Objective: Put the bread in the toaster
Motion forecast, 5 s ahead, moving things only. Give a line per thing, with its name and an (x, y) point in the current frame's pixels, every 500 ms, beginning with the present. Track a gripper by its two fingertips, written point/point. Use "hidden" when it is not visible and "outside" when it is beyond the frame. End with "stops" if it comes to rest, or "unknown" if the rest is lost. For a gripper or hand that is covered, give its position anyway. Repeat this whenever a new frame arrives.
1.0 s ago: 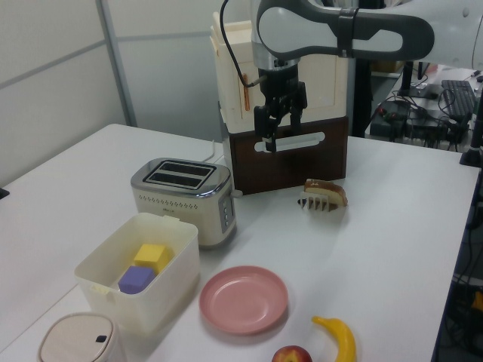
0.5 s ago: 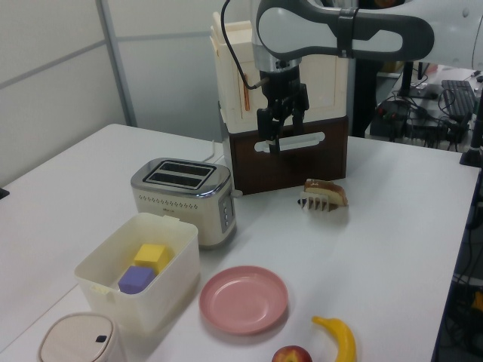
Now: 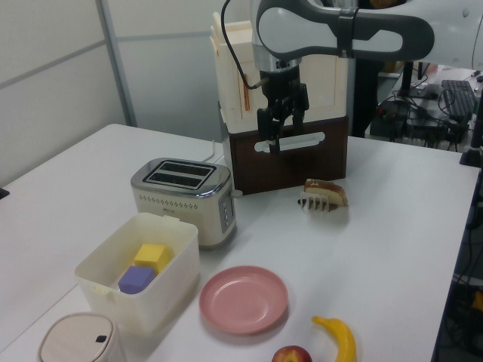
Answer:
slice of bread: (325, 195) (325, 195) (325, 195) (325, 195) (325, 195) (325, 195) (325, 195) (325, 195) (326, 190) (327, 186) (326, 182)
gripper: (298, 134)/(276, 153) (298, 135)/(277, 154) (300, 133)/(280, 153) (303, 134)/(288, 155) (324, 139)/(315, 160) (335, 151)/(327, 173) (334, 163)/(326, 185) (332, 173)/(325, 193) (336, 177)/(333, 188) (340, 169)/(338, 177) (340, 170)/(339, 173)

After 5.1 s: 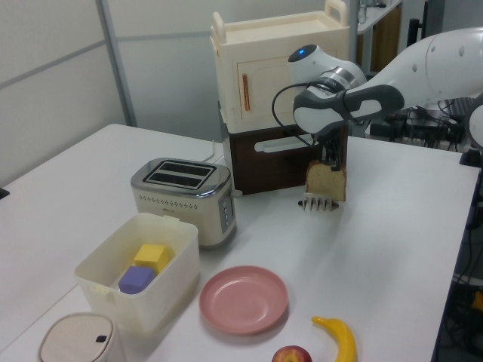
slice of bread: (326, 180) (315, 163) (288, 147) (264, 128) (232, 116) (200, 118) (181, 147) (180, 158) (189, 163) (185, 167) (177, 178)
gripper: (338, 167)/(337, 170) (329, 150)/(328, 152) (305, 132)/(304, 134) (283, 118)/(281, 119) (253, 106)/(251, 107) (217, 112)/(215, 114) (201, 142)/(198, 144) (199, 151)/(197, 152) (210, 159)/(208, 161) (216, 153)/(203, 163) (219, 145)/(201, 159)

